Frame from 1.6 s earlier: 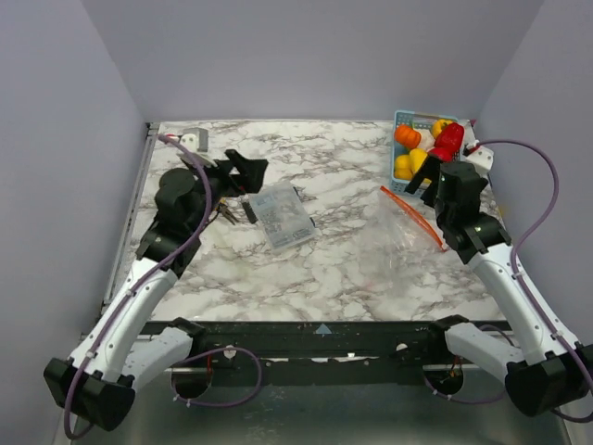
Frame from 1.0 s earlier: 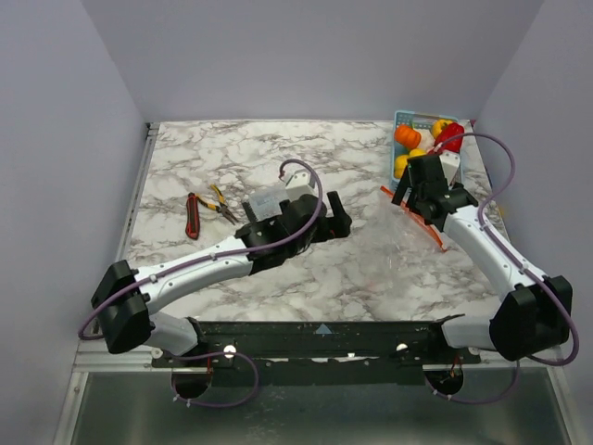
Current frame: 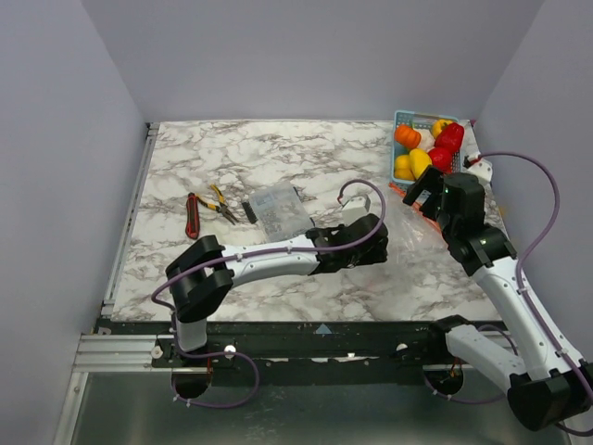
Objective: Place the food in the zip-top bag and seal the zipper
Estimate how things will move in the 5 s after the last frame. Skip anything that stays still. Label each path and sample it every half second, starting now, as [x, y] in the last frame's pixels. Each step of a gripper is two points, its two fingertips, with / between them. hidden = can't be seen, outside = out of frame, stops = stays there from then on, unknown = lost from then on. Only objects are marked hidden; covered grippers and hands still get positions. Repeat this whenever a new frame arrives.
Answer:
clear zip-top bag with orange zipper: [400, 230] [381, 233] [362, 236] [362, 236] [362, 236] [370, 225] [377, 213] [397, 210] [387, 210] [369, 212] [356, 214]
robot's left gripper: [368, 253]/[384, 251] [344, 232]/[344, 232] [324, 206]/[335, 209] [318, 198]/[345, 210] [327, 207]/[350, 220] [334, 215]/[356, 229] [331, 207]/[353, 222] [325, 196]/[345, 212] [333, 204]/[347, 209] [329, 208]/[341, 208] [317, 206]/[333, 204]
robot's right gripper: [411, 187]/[442, 202] [393, 197]/[423, 209] [405, 206]/[430, 223] [390, 216]/[404, 228] [389, 218]/[398, 224] [390, 224]/[390, 224] [409, 201]/[409, 201] [422, 191]/[422, 191] [365, 219]/[365, 219] [346, 213]/[346, 213] [332, 218]/[332, 218]

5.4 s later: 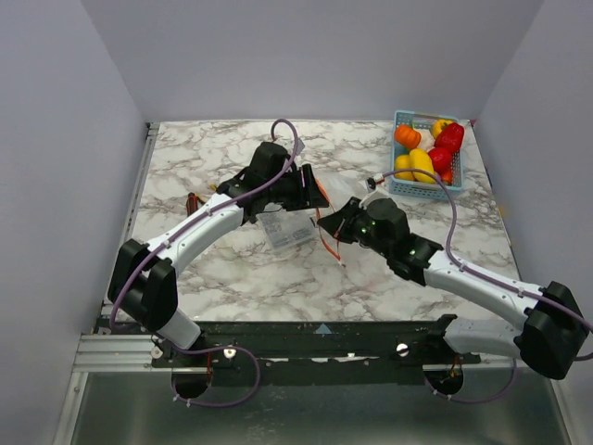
clear zip-top bag with orange zipper: [347, 216] [339, 213] [335, 213] [329, 214] [329, 211] [329, 208] [331, 199] [334, 195] [332, 196] [306, 232] [280, 269]
robot's left gripper: [316, 205]/[328, 203] [319, 203]/[320, 203] [319, 201]/[319, 201] [319, 201]/[319, 201] [323, 200]/[323, 200] [320, 198]/[322, 198] [317, 193]/[320, 193] [317, 193]/[322, 194] [318, 196]/[318, 196] [303, 248]/[303, 248] [262, 275]/[262, 275]
robot's right gripper: [319, 220]/[319, 220] [312, 217]/[312, 217] [305, 210]/[321, 210] [306, 204]/[328, 203] [313, 213]/[327, 212] [322, 215]/[322, 215] [324, 202]/[324, 202] [326, 196]/[326, 196] [343, 202]/[343, 202] [328, 238]/[328, 238] [286, 272]/[286, 272]

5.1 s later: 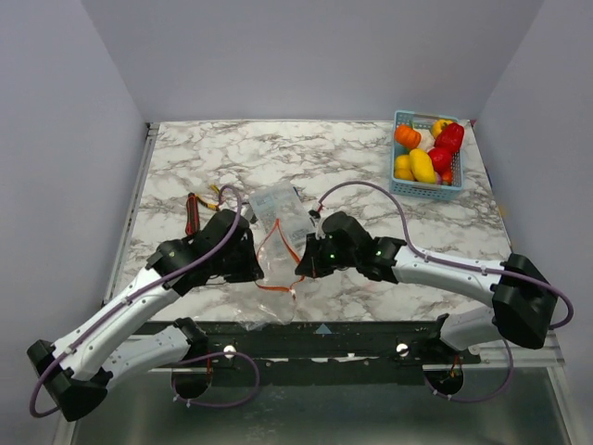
clear zip-top bag with orange zipper: [273, 279] [275, 271] [278, 263] [278, 257] [279, 254] [280, 250] [280, 248] [273, 247] [268, 249] [264, 252] [261, 255]
robot's left gripper: [264, 274]/[264, 274] [290, 257]/[290, 257] [306, 248]/[306, 248] [305, 249]/[305, 249] [304, 249]/[304, 249] [291, 238]/[291, 238] [289, 237]/[289, 237] [291, 240]/[291, 240] [291, 244]/[291, 244] [287, 248]/[287, 248] [285, 252]/[285, 252]
robot's right gripper: [297, 270]/[298, 270] [309, 251]/[323, 248] [310, 244]/[323, 242] [303, 242]/[317, 241] [304, 241]/[315, 242] [324, 244]/[324, 244] [322, 248]/[323, 248] [313, 222]/[344, 222] [377, 181]/[410, 192] [412, 166]/[442, 177] [408, 163]/[437, 171]

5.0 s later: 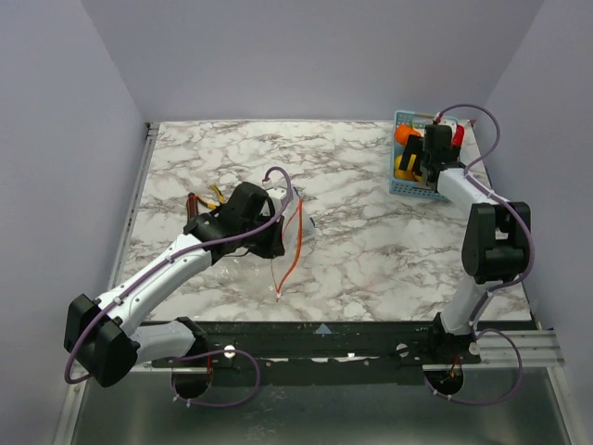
clear zip-top bag with orange zipper: [261, 255] [263, 255] [266, 255] [271, 254] [279, 254] [287, 255] [288, 255] [292, 259] [298, 261] [323, 254] [333, 252]
oblong yellow mango: [420, 166] [421, 166] [410, 178] [369, 222] [342, 251] [331, 258] [328, 242] [333, 249] [340, 257] [360, 244] [344, 256]
robot's left gripper: [285, 252]/[285, 252] [285, 252]/[285, 252] [290, 255]/[290, 255] [300, 251]/[300, 251] [314, 246]/[314, 246] [314, 247]/[314, 247] [315, 250]/[315, 250] [315, 265]/[315, 265] [326, 248]/[326, 248] [347, 239]/[347, 239] [351, 248]/[351, 248]
robot's right gripper: [408, 163]/[437, 171] [410, 164]/[431, 169] [415, 164]/[432, 170] [359, 219]/[371, 223] [330, 252]/[339, 256] [324, 259]/[333, 268] [317, 245]/[332, 248] [312, 258]/[329, 255] [324, 261]/[342, 257] [346, 245]/[366, 242] [350, 250]/[379, 247]

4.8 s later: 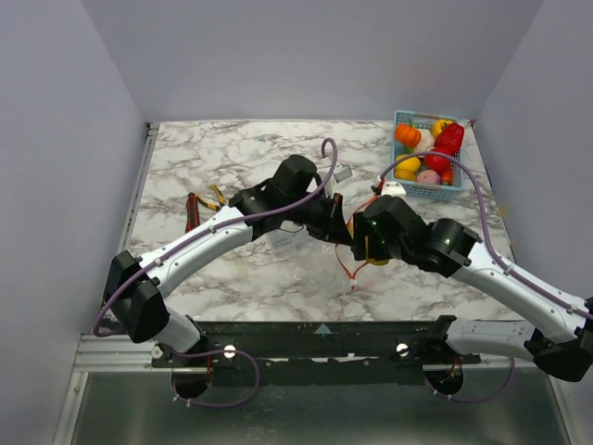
clear zip-top bag with orange zipper: [332, 252] [334, 251] [336, 253] [339, 245] [339, 243] [339, 242] [339, 242] [337, 240] stops
oblong yellow mango: [369, 244] [314, 270] [319, 273] [319, 271] [326, 261] stops
robot's left gripper: [354, 242]/[354, 242] [350, 249]/[350, 249] [349, 252]/[349, 252] [338, 239]/[338, 239] [335, 237]/[335, 237] [335, 237]/[335, 237] [336, 238]/[336, 238] [334, 235]/[334, 235] stops
robot's right gripper: [351, 247]/[376, 244] [349, 251]/[379, 247] [345, 243]/[360, 245] [366, 240]/[366, 240] [344, 223]/[369, 225] [390, 163]/[426, 174] [402, 144]/[424, 165] [408, 133]/[411, 159] [410, 131]/[408, 158] [414, 115]/[406, 142] [408, 122]/[401, 138]

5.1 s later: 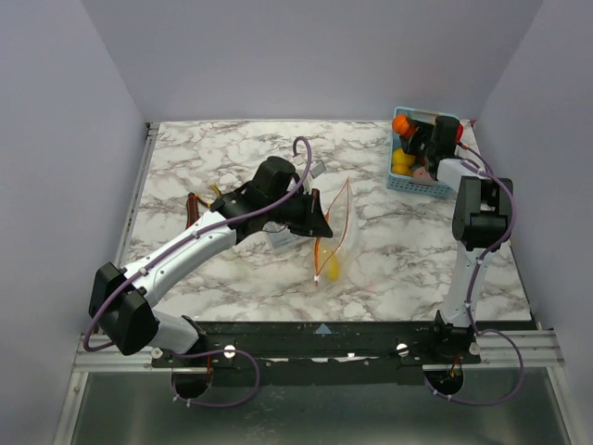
light blue plastic basket: [424, 152] [424, 153] [413, 163] [411, 165] [421, 162] [424, 163] stops
small orange pumpkin: [404, 125] [408, 128] [407, 146] [406, 146] [396, 134] [402, 137] [404, 140] stops
white cauliflower with green leaves: hidden [409, 143] [402, 164] [406, 170] [406, 155] [409, 156] [412, 153] [417, 152] [418, 152] [419, 154] [427, 138]
yellow bell pepper: hidden [442, 126] [416, 129] [413, 131] [416, 129] [420, 128] [423, 129] [426, 129] [428, 129] [428, 129] hidden
red bell pepper: [450, 136] hidden [433, 136] [430, 139] hidden hidden hidden hidden hidden hidden hidden
yellow lemon: [403, 158] [405, 160] [408, 179] [408, 184] [413, 173] [417, 173] [423, 173] stops
round yellow-orange fruit: [401, 170] [401, 171] [410, 189] [413, 193] [422, 189] [425, 189] [432, 188] stops
pinkish purple onion: [423, 174] [424, 174] [431, 184] [432, 186] [440, 182] [444, 182] [450, 181] stops
robot's right gripper: [408, 123]/[402, 137] [411, 125]/[405, 139] [408, 144]/[413, 157] [407, 145]/[413, 157] [396, 134]/[403, 146] [403, 134]/[410, 146] [400, 127]/[411, 146] [413, 120]/[431, 140] [420, 134]/[437, 157] [419, 151]/[426, 160] [435, 137]/[437, 139]

